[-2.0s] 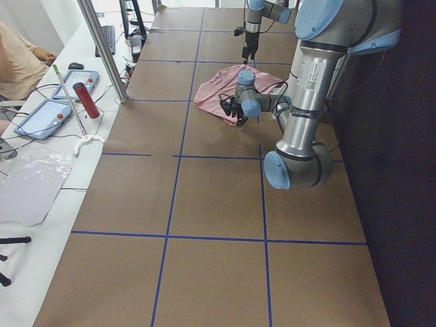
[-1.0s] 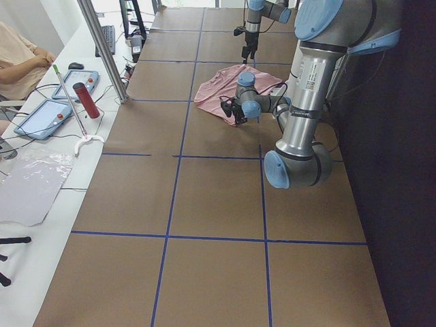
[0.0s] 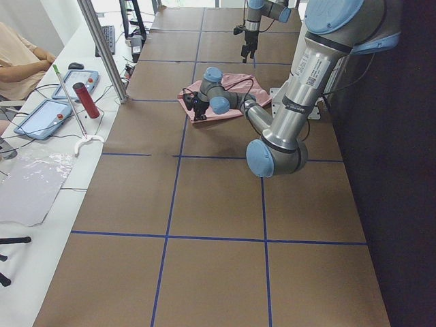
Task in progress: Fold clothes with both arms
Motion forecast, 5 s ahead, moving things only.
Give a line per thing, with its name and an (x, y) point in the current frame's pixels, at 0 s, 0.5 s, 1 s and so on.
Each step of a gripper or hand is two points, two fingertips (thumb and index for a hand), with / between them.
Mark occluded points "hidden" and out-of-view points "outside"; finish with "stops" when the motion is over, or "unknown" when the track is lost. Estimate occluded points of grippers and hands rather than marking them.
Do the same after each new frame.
pink shirt: (224, 97) (207, 104) stops
human hand on the left: (48, 62)/(51, 66) (48, 62)/(51, 66) outside outside outside outside (43, 53)/(46, 59) (44, 57)/(48, 63) stops
robot's left gripper: (197, 121)/(197, 121) (163, 117)/(163, 117) (162, 111)/(160, 105) (170, 108)/(167, 101) stops
robot's right gripper: (245, 63)/(251, 59) (243, 62)/(250, 58) (242, 68)/(248, 64) (243, 87)/(250, 83) (243, 92)/(250, 88) (242, 93)/(248, 89) (242, 94)/(247, 90) stops

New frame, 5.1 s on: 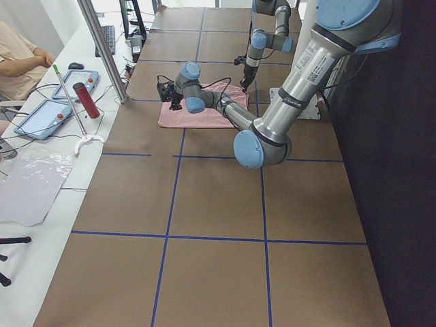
robot's left gripper: (171, 109)/(168, 102) (181, 105)/(179, 98) (219, 109)/(215, 102) (241, 122)/(236, 115) (248, 127)/(243, 120) (251, 129)/(245, 123) (249, 128)/(247, 126) (251, 118)/(250, 118) (256, 97)/(256, 97) (235, 93)/(235, 92) (211, 97)/(211, 97)
robot's right gripper: (244, 92)/(244, 92) (244, 90)/(245, 90) (246, 89)/(246, 89) (246, 89)/(247, 89) (246, 89)/(247, 89) (246, 89)/(247, 89) (246, 89)/(247, 89) (250, 86)/(250, 86) (258, 69)/(258, 69) (234, 66)/(235, 66) (210, 69)/(211, 69)

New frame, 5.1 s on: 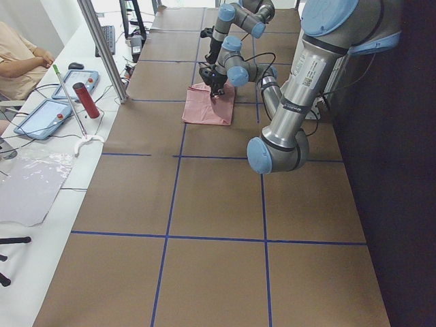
robot's left gripper: (209, 97)/(209, 97) (201, 102)/(201, 102) (179, 120)/(179, 118) (174, 125)/(171, 111) (174, 143)/(176, 128) (174, 174)/(182, 156) (186, 211)/(195, 190) (198, 227)/(204, 202) (205, 230)/(210, 205) (206, 227)/(211, 203) (205, 218)/(211, 195)
robot's right gripper: (209, 70)/(209, 70) (200, 76)/(200, 76) (186, 82)/(188, 82) (178, 78)/(185, 75) (182, 52)/(188, 47) (191, 20)/(193, 15) (211, 11)/(211, 6) (216, 6)/(216, 1) stops

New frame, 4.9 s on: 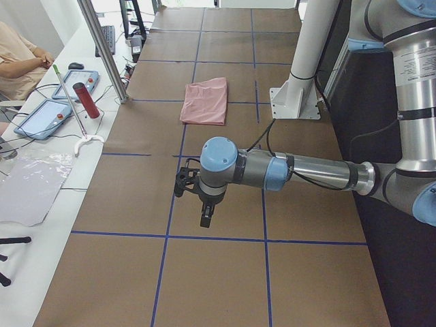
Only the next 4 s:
robot's left gripper: (205, 221)/(211, 197) (208, 211)/(214, 188) (206, 212)/(212, 189) (218, 213)/(223, 189) (219, 212)/(224, 188) (219, 211)/(224, 188) (218, 211)/(224, 187) (216, 208)/(222, 185) (215, 203)/(222, 181)

